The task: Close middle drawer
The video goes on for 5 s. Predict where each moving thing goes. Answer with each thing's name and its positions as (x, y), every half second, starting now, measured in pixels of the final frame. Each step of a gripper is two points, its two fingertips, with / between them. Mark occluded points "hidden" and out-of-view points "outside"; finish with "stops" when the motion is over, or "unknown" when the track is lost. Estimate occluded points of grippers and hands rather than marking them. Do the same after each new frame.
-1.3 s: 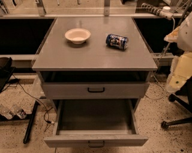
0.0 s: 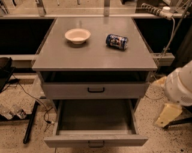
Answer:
robot gripper with yellow fingers: (152, 84)/(156, 126) (147, 99)/(150, 127) (143, 114)/(145, 128) (138, 126)/(138, 130) (131, 131)/(131, 135) (126, 134)/(127, 138) (126, 133)/(126, 137) (125, 135)/(125, 138) (122, 142)/(122, 146) (117, 148)/(117, 151) (114, 148)/(114, 151)

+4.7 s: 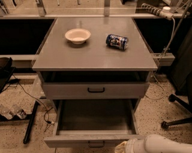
grey drawer with black handle: (96, 123) (96, 123) (96, 123) (96, 122) (96, 120) (96, 113) (96, 109) (96, 107) (96, 105) stops
robot gripper with yellow fingers: (115, 148)/(116, 152) (113, 148)/(114, 151) (113, 147)/(113, 151) (114, 145)/(113, 151) (117, 137)/(112, 152) (117, 126)/(112, 142) (114, 118)/(112, 126) (113, 115)/(113, 117) (113, 112)/(114, 115) (115, 114)/(112, 127) (119, 112)/(112, 142)

